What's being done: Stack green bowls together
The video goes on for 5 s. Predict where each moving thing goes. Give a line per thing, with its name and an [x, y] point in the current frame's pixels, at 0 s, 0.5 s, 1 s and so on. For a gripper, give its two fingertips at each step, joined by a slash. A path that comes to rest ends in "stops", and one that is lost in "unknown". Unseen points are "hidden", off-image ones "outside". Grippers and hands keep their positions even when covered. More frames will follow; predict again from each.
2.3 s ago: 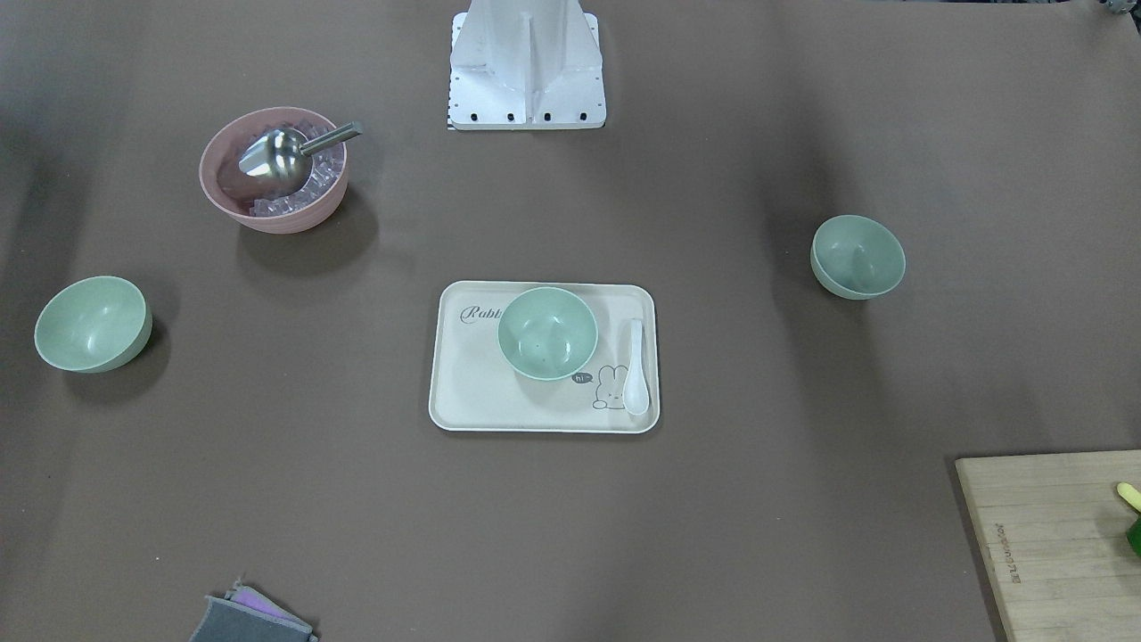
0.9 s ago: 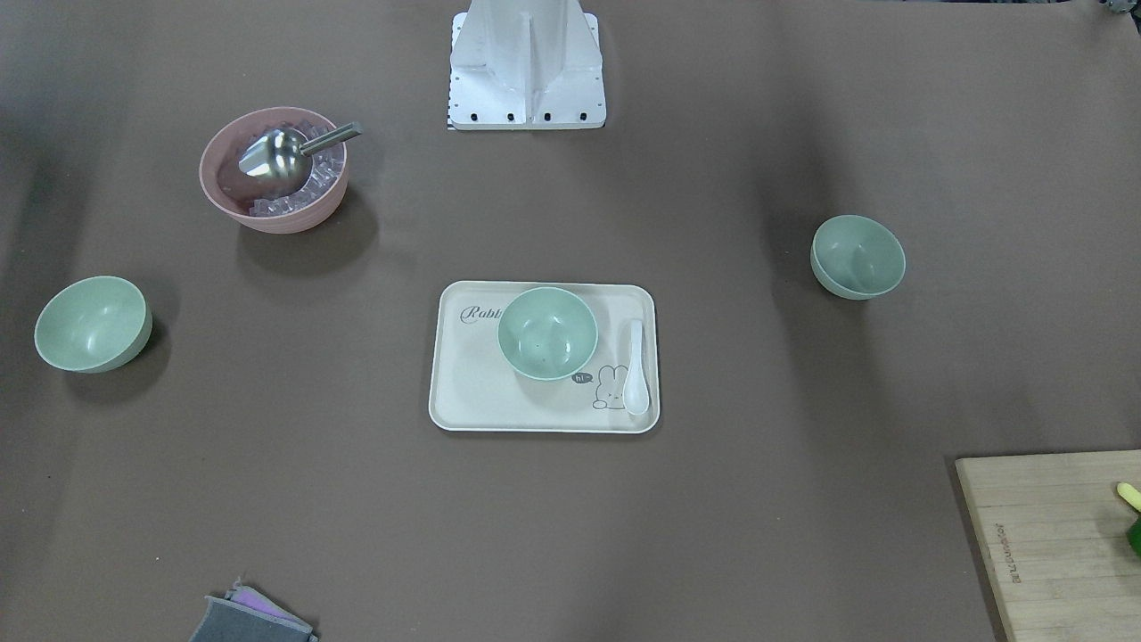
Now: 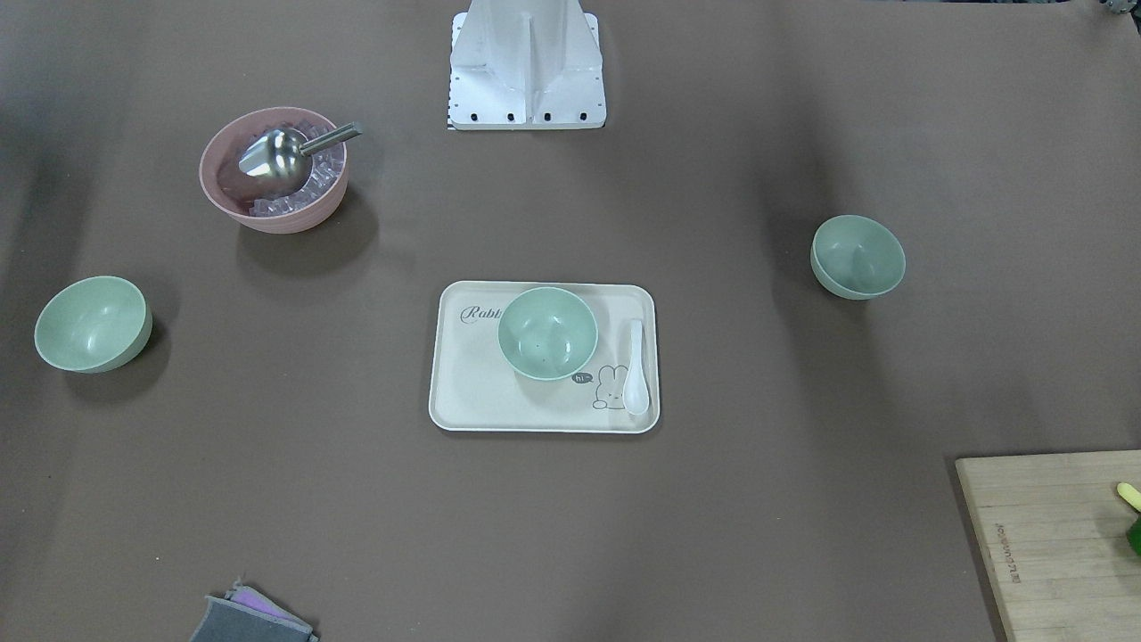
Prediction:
green bowl: [93, 325] [93, 325] [93, 325] [93, 325] [93, 325] [98, 326] [110, 328] [121, 331] [187, 342] [292, 360] [373, 360]
robot's left gripper: outside outside outside outside/[1092, 261] [1079, 287]/[1014, 280] [1072, 289]/[1007, 281] [1072, 289]/[1008, 281] [1055, 286]/[992, 279] [960, 268]/[904, 268] [935, 252]/[889, 252] [918, 254]/[881, 254]
robot's right gripper: outside outside outside outside [29, 311]/outside [69, 327]/[2, 338] [71, 333]/[32, 338] [71, 335]/[66, 336] [138, 345]/[135, 345] [247, 360]/[244, 360] [353, 354]/[350, 353]

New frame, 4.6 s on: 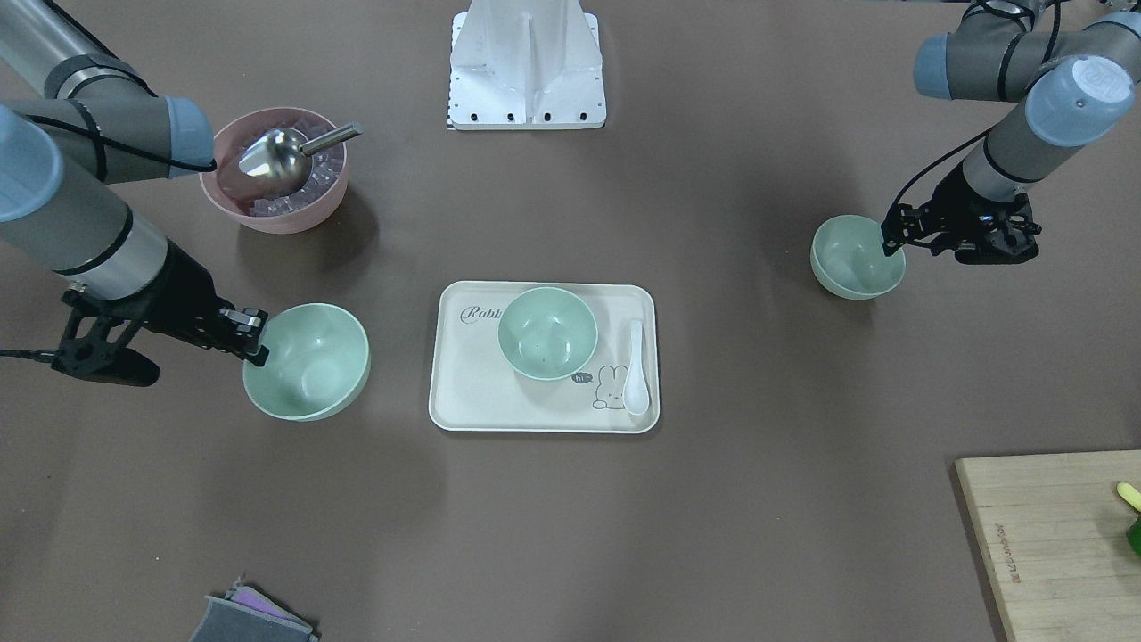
green bowl: [307, 362] [384, 360] [461, 357] [508, 350] [542, 341] [559, 335] [554, 333] stops
green bowl: [858, 257] [857, 257] [856, 257] [845, 255] [830, 251] [816, 249] [803, 249] [790, 248] [731, 260] [644, 284] [565, 311]
robot's left gripper: [931, 252]/[886, 252] [917, 255]/[881, 255] [910, 261]/[878, 260] [882, 256]/[880, 256] [870, 252]/[868, 252] [862, 247]/[860, 247] [857, 244]/[855, 244] [849, 243]/[847, 243] [782, 256]/[780, 256] [687, 277]/[685, 277] [607, 304]/[605, 305]
robot's right gripper: [263, 359]/[260, 359] [365, 353]/[362, 353] [421, 354]/[419, 353] [476, 340]/[473, 339] [512, 335]/[510, 335] [514, 332]/[511, 332] [512, 324]/[510, 324] [513, 324]/[503, 323] [521, 321]/[467, 314] [383, 325]/[321, 318] [282, 332]/[217, 329]

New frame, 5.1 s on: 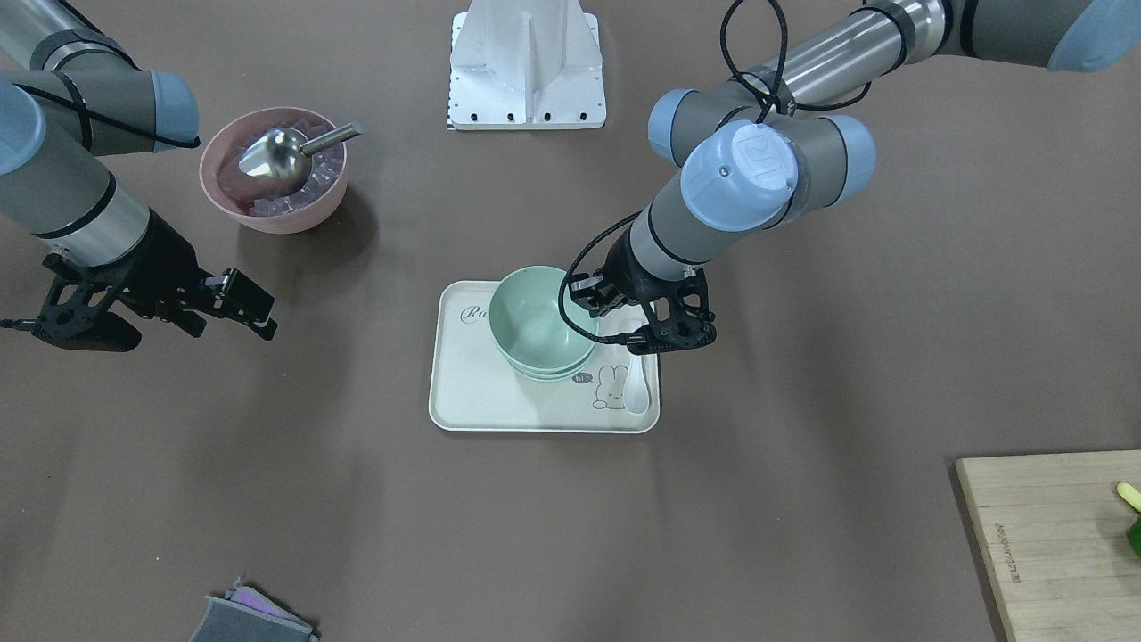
robot's left gripper: [598, 309]/[595, 309] [583, 307]/[581, 307] [588, 302]/[586, 302] [595, 303]/[591, 304] [627, 305]/[571, 305] [777, 306]/[713, 297] [1012, 294]/[944, 276] outside/[1108, 246] outside outside outside
robot's right gripper: [272, 334]/[207, 331] [260, 337]/[194, 335] [259, 338]/[193, 336] [258, 338]/[192, 336] [237, 340]/[171, 337] [84, 344]/[10, 345] outside outside outside outside outside

